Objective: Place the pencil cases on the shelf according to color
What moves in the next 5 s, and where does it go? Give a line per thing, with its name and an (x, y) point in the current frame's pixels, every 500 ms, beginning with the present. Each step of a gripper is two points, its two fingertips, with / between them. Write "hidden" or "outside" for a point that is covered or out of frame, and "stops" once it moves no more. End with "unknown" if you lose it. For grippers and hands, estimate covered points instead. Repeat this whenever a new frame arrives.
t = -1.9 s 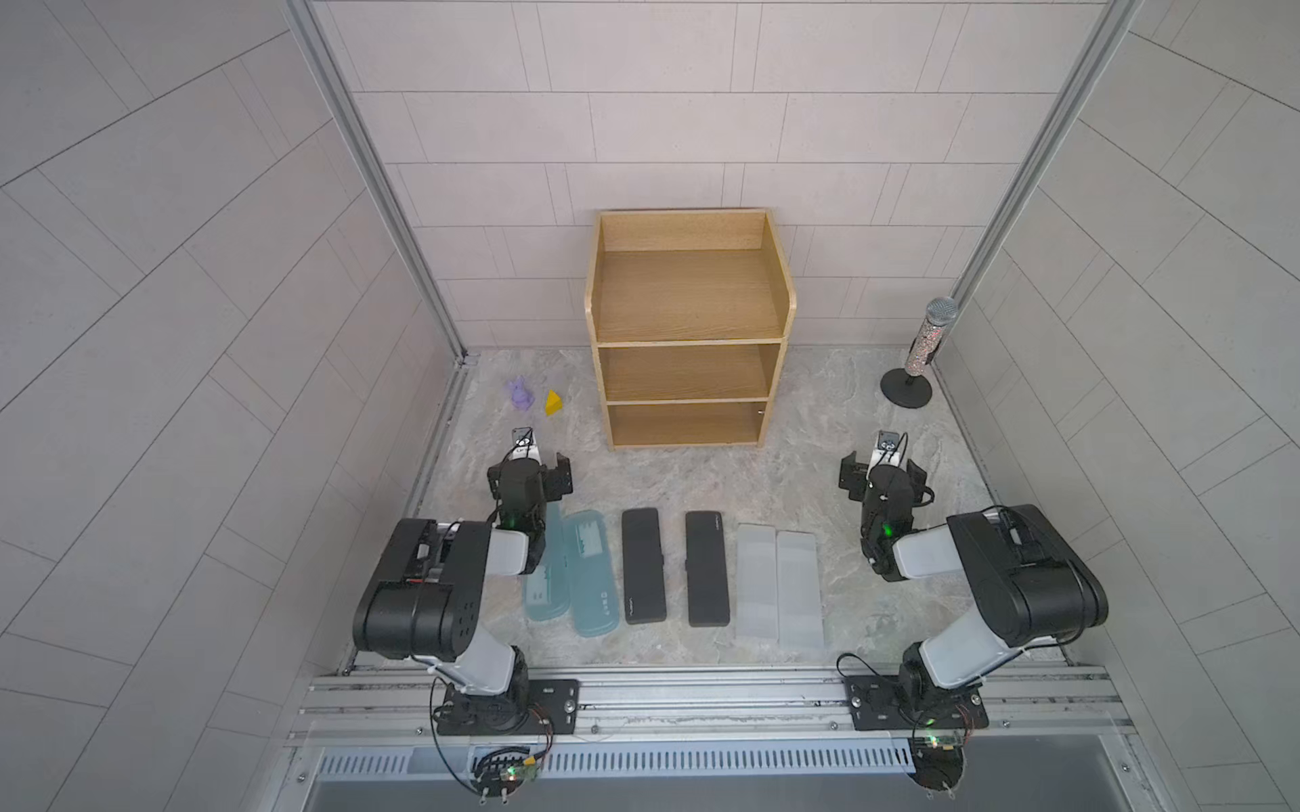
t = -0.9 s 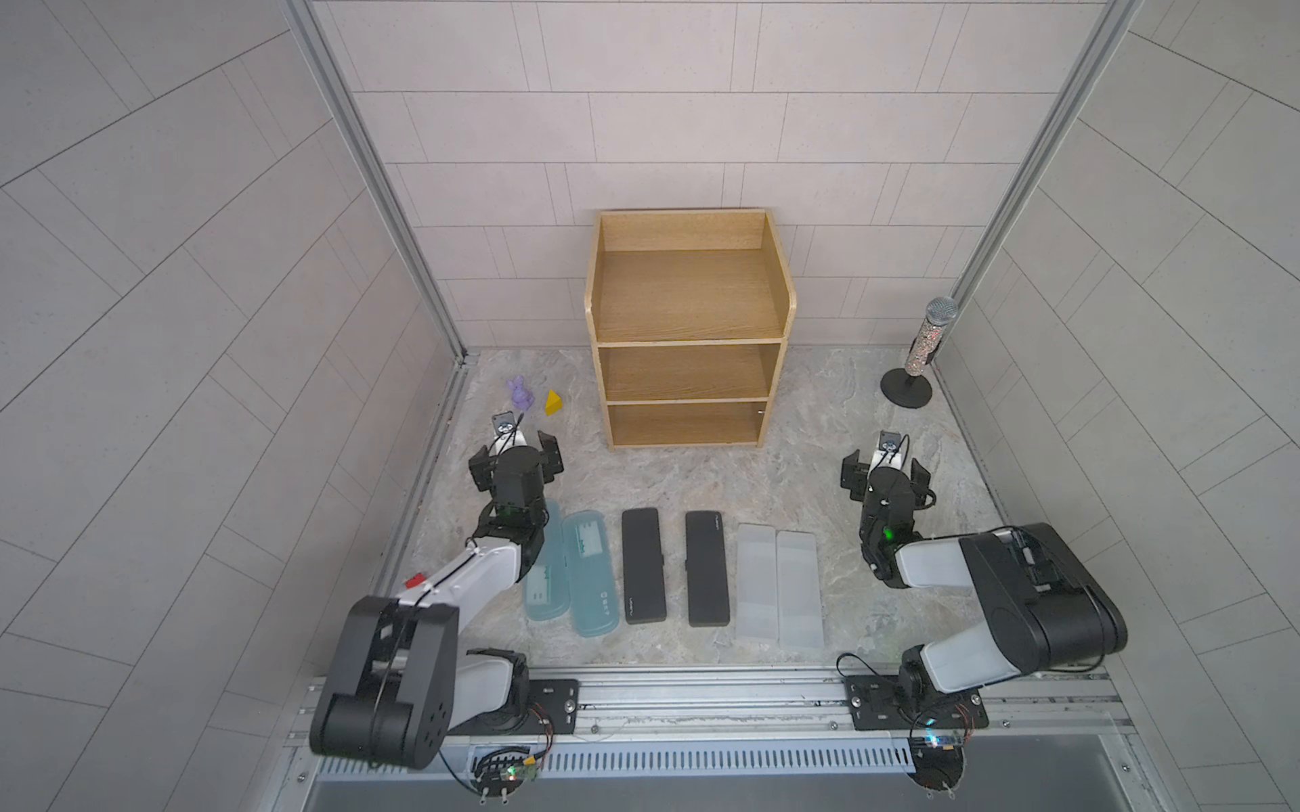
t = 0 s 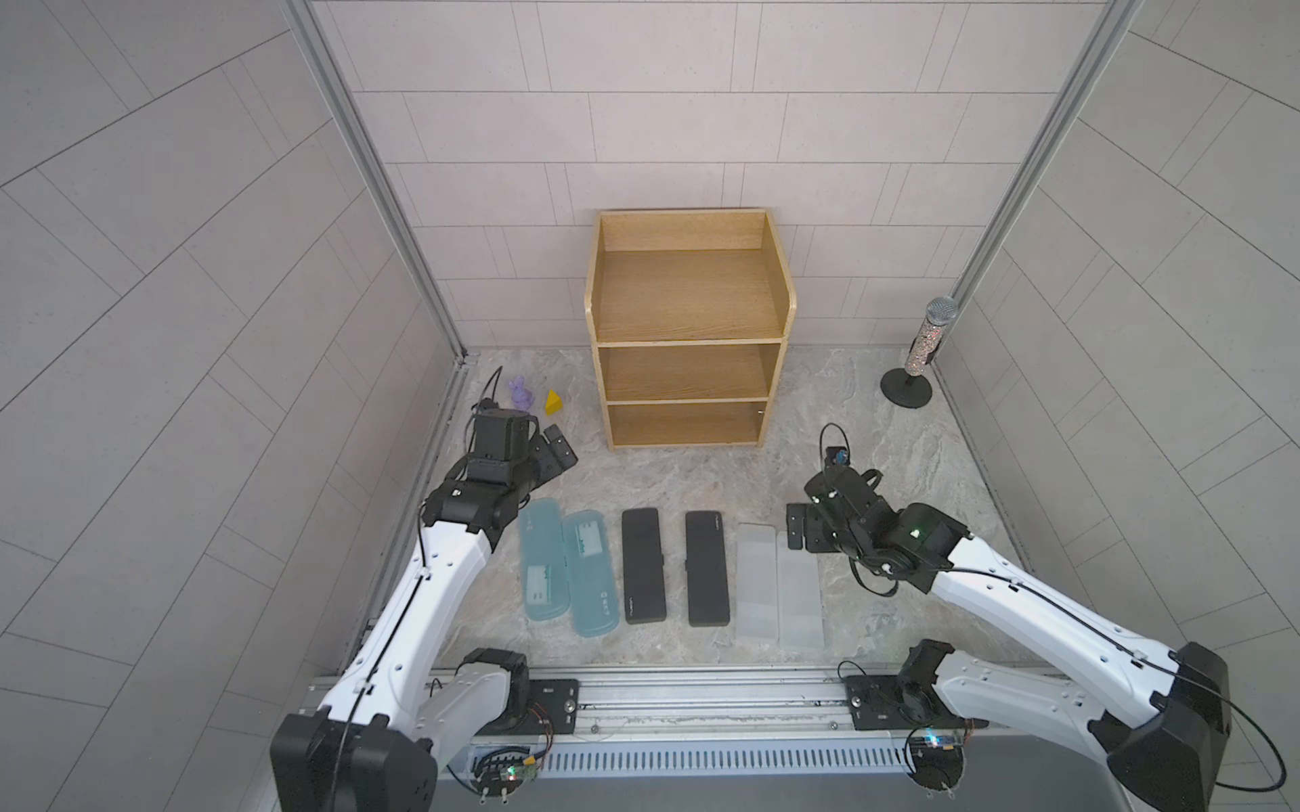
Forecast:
translucent white pencil case: (798, 589) (798, 589) (798, 589) (808, 585) (814, 585) (815, 585) (808, 576) (806, 574) (816, 557) (794, 522) (764, 465)
left gripper: (573, 461)/(557, 428) (584, 501)/(570, 468) (589, 503)/(576, 469) (591, 503)/(579, 469) (593, 503)/(581, 469) (601, 505)/(590, 471) (601, 504)/(589, 471) (601, 502)/(589, 469) (601, 490)/(589, 458) (607, 448)/(597, 417) (613, 418)/(603, 388)
right gripper: (790, 546)/(790, 507) (792, 607)/(792, 567) (779, 611)/(779, 572) (784, 602)/(784, 563) (782, 565)/(782, 528) (790, 615)/(792, 577) (780, 626)/(780, 589) (782, 627)/(780, 594) (799, 618)/(797, 587) (787, 596)/(781, 566) (763, 545)/(755, 509)

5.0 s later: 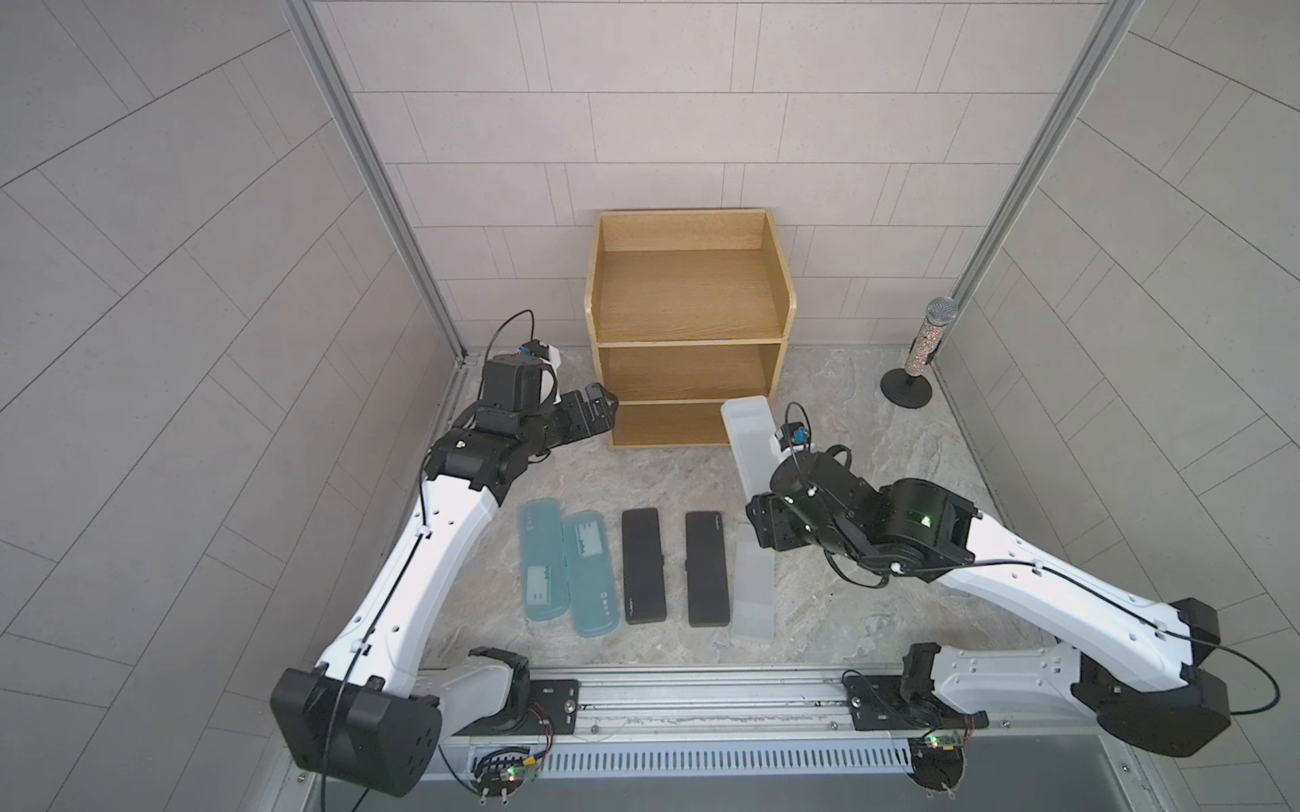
translucent white pencil case: (762, 461) (750, 369) (733, 300) (732, 270) (735, 290) stops
left gripper: (613, 416)/(603, 386) (615, 410)/(605, 380) (618, 415)/(608, 384) (620, 416)/(609, 386) (620, 418)/(609, 387) (619, 419)/(609, 389) (613, 424)/(605, 393) (612, 434)/(604, 403) (610, 441)/(602, 410) (612, 481)/(603, 449) (612, 500)/(602, 468)
right gripper: (762, 542)/(754, 505) (745, 455)/(737, 416) (719, 378)/(716, 340) (713, 339)/(711, 302) (713, 339)/(712, 301) (721, 339)/(719, 300) (742, 356)/(734, 322) (730, 365)/(724, 332) (727, 408)/(718, 374) (751, 527)/(744, 489) (739, 590)/(738, 551)

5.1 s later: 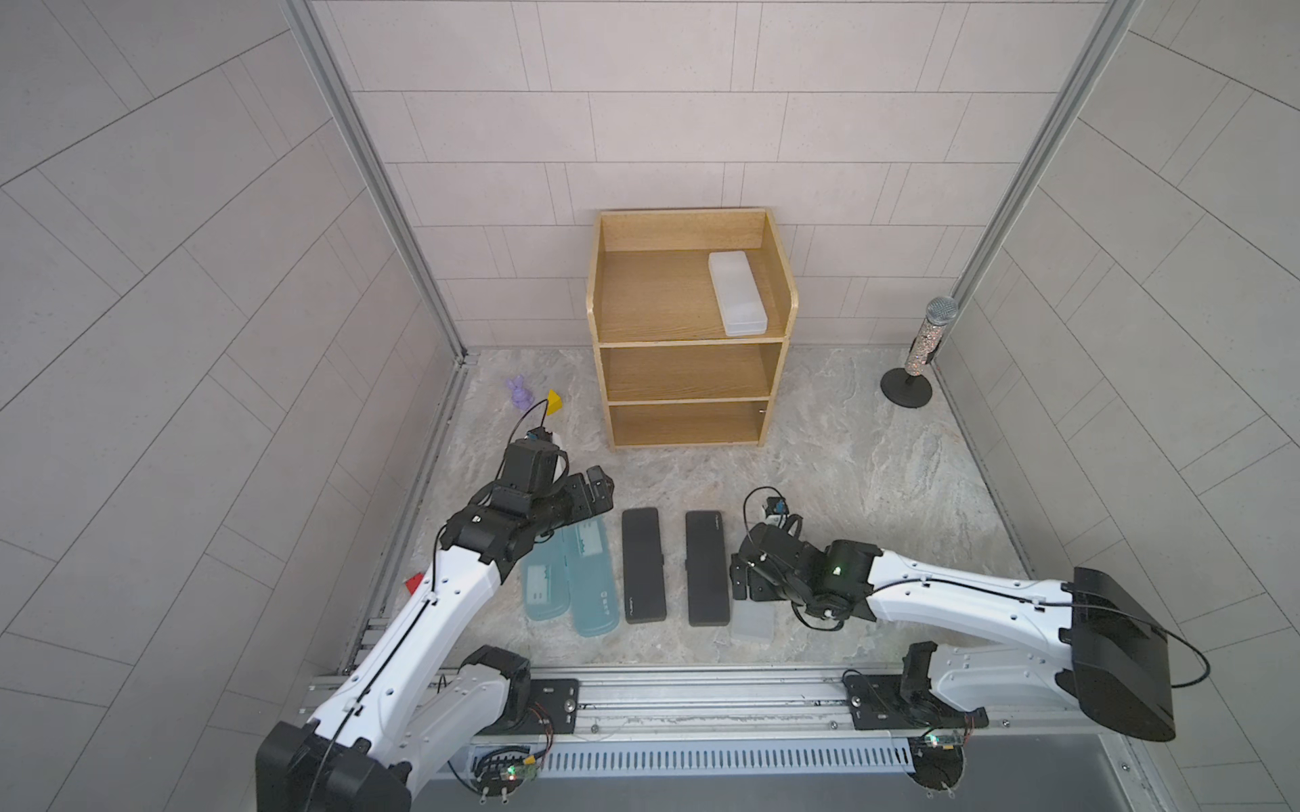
translucent white pencil case: (756, 583) (758, 581) (765, 577) (779, 572) (784, 569) (780, 566) (775, 563) (772, 560) (770, 548) (769, 537) (760, 510)
left gripper: (611, 501)/(601, 469) (613, 501)/(603, 469) (615, 501)/(605, 469) (618, 510)/(610, 476) (620, 514)/(611, 479) (620, 514)/(612, 479) (621, 515)/(614, 481) (626, 518)/(620, 483) (638, 528)/(634, 491) (651, 538)/(648, 499) (660, 548)/(658, 509)
right gripper: (733, 597)/(733, 558) (733, 612)/(733, 573) (739, 604)/(739, 567) (765, 611)/(762, 573) (775, 621)/(772, 583) (769, 625)/(766, 587) (779, 625)/(774, 587) (783, 624)/(777, 583) (779, 616)/(771, 578) (775, 608)/(765, 572) (766, 587)/(754, 553)

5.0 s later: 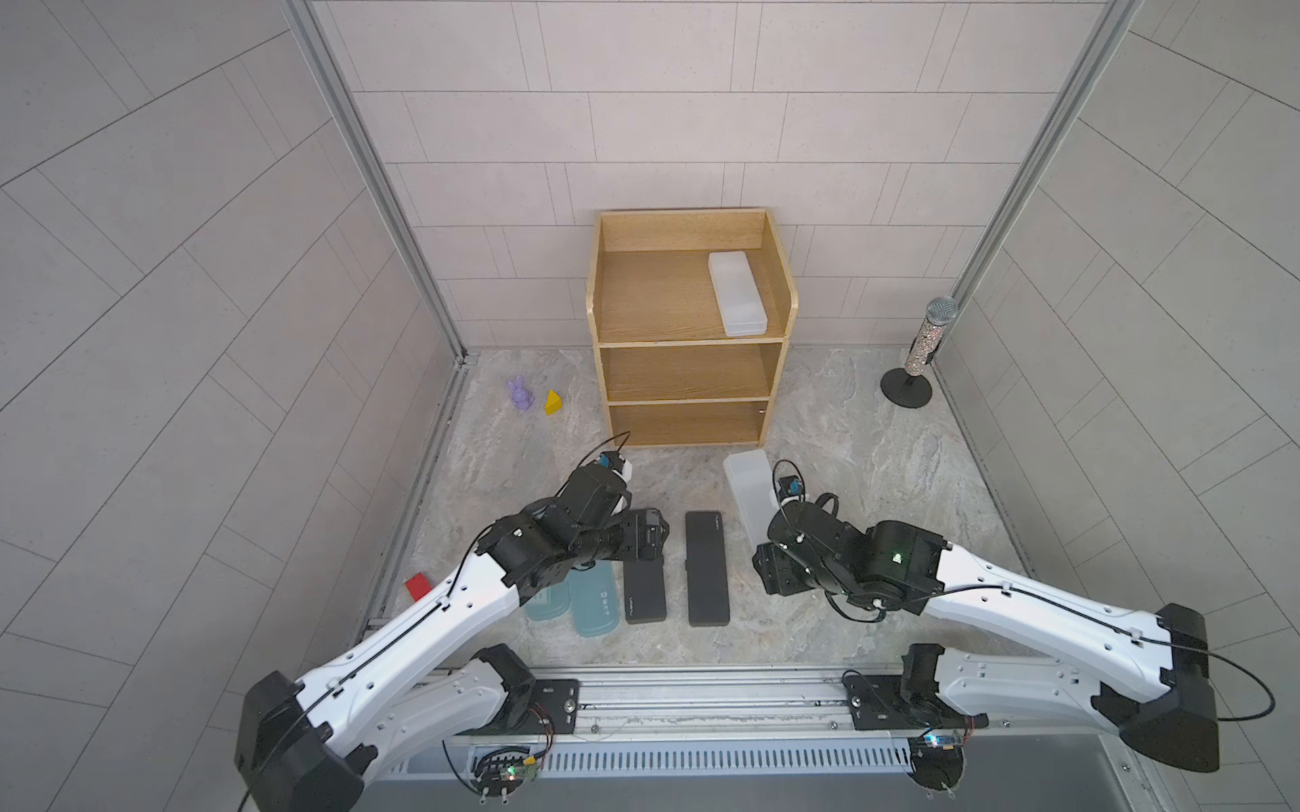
translucent white pencil case: (762, 514) (730, 453) (697, 394) (668, 333) (658, 286) (661, 281) (661, 299) (660, 308) (657, 304) stops
left gripper: (662, 550)/(660, 512) (629, 518)/(627, 480) (603, 483)/(595, 449) (611, 483)/(605, 453) (617, 485)/(611, 457) (622, 484)/(615, 455) (621, 484)/(614, 456) (617, 487)/(611, 459) (616, 489)/(608, 460) (614, 497)/(607, 468) (635, 539)/(633, 502)
right gripper: (768, 591)/(756, 556) (737, 540)/(725, 504) (701, 481)/(691, 445) (668, 412)/(660, 376) (650, 367)/(646, 333) (652, 359)/(649, 323) (651, 348)/(647, 312) (670, 356)/(662, 320) (665, 375)/(656, 341) (663, 416)/(651, 383) (717, 541)/(708, 505)

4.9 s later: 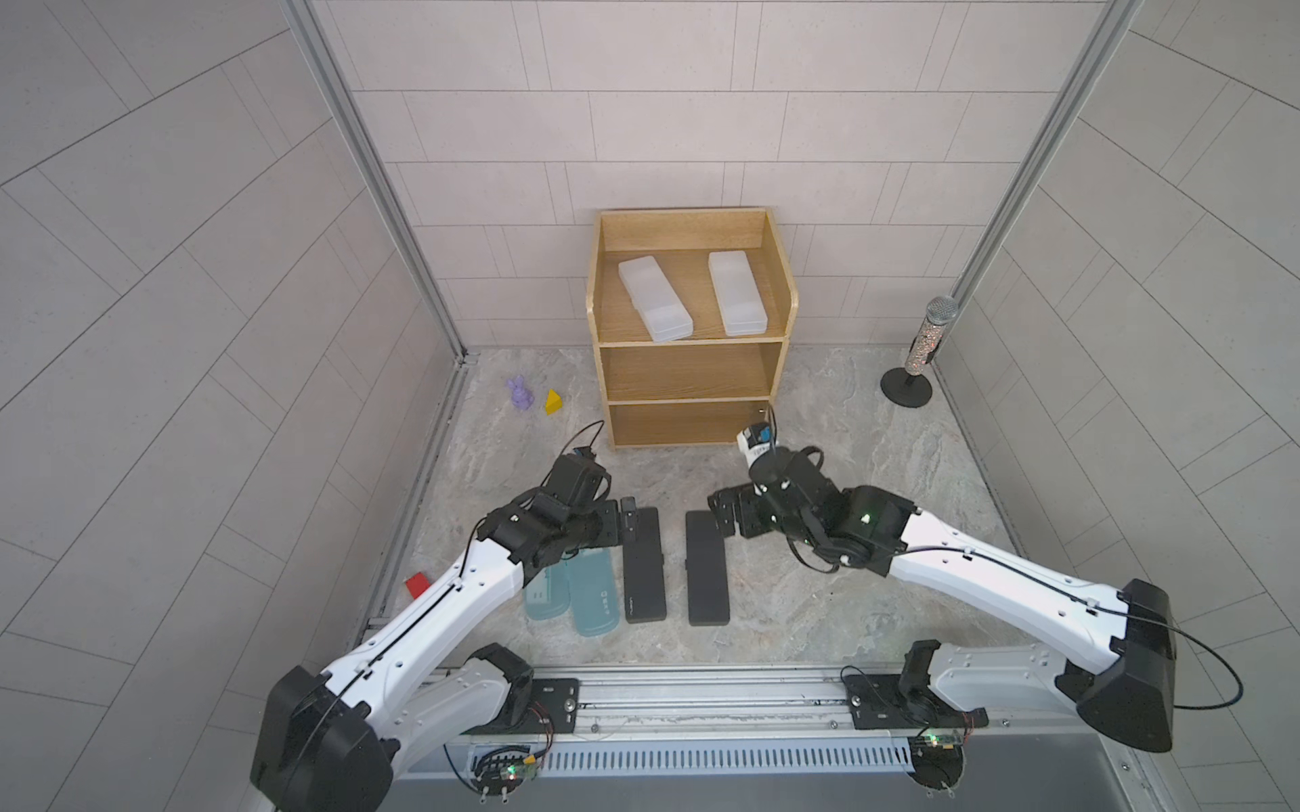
black pencil case: (707, 568) (707, 568) (715, 566) (723, 564) (721, 566) (721, 566) (719, 566) (742, 545) (772, 469) (746, 421) (724, 393)
left gripper: (634, 536)/(632, 499) (645, 561)/(642, 523) (641, 562)/(640, 524) (636, 560)/(636, 522) (629, 560)/(627, 520) (624, 560)/(622, 520) (624, 560)/(622, 520) (630, 555)/(626, 516) (648, 533)/(642, 498) stops
right gripper: (721, 534)/(711, 497) (694, 586)/(691, 551) (702, 607)/(698, 572) (715, 623)/(709, 587) (712, 632)/(703, 594) (716, 638)/(706, 601) (715, 639)/(705, 606) (739, 630)/(729, 597) (767, 553)/(758, 518) (739, 495)/(733, 460) (712, 451)/(709, 416)

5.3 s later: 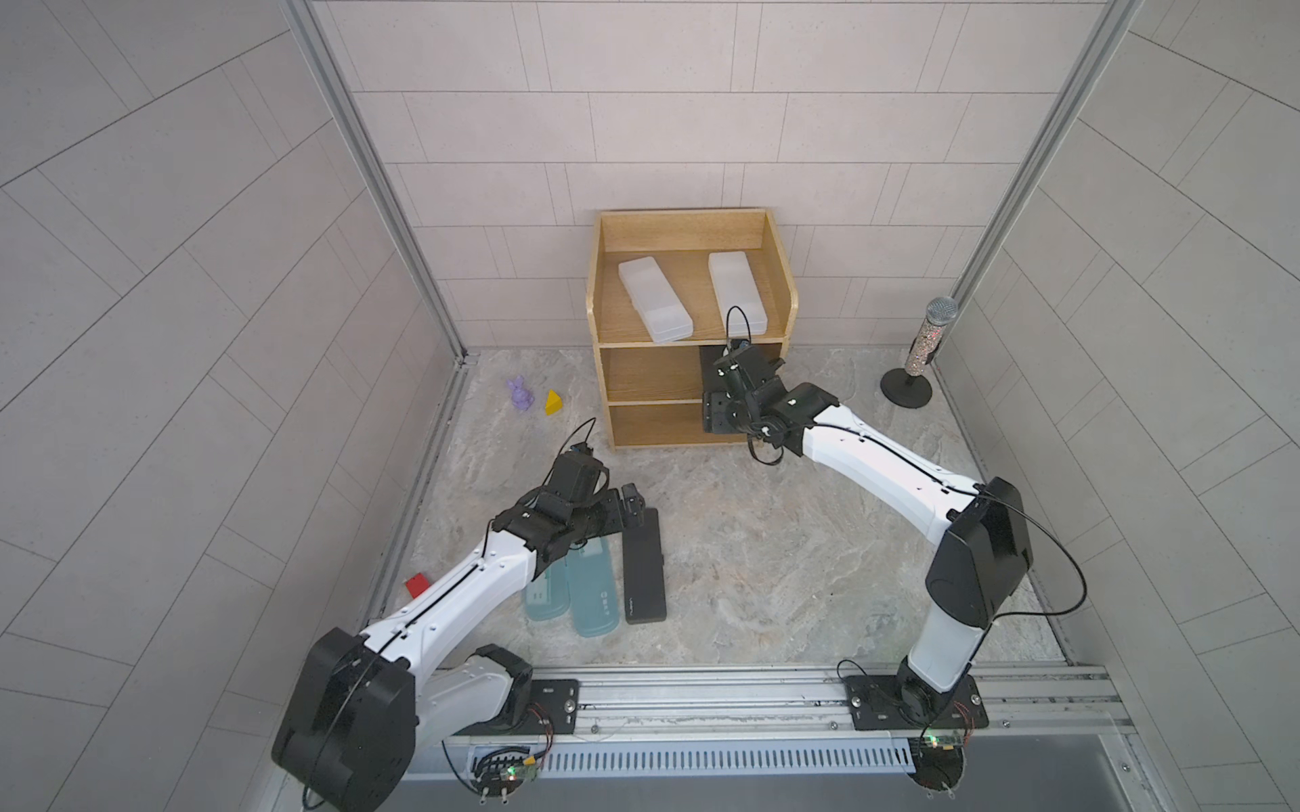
black pencil case: (644, 564) (644, 564) (644, 564) (644, 564) (644, 564) (644, 564) (644, 564) (666, 565) (703, 566) stops
left gripper: (644, 520)/(636, 485) (646, 520)/(638, 487) (645, 520)/(635, 485) (641, 521)/(632, 487) (652, 532)/(645, 497) (661, 542)/(655, 506) (670, 561)/(666, 525) (699, 572)/(696, 539) (727, 574)/(726, 541) (644, 582)/(648, 550) (642, 589)/(650, 560)
right gripper: (707, 430)/(705, 396) (704, 426)/(702, 392) (716, 431)/(713, 395) (746, 466)/(739, 431) (734, 454)/(727, 421) (729, 432)/(722, 402) (760, 485)/(747, 451) (794, 541)/(777, 505) (812, 568)/(794, 531) (792, 581)/(773, 545) (776, 599)/(756, 564)

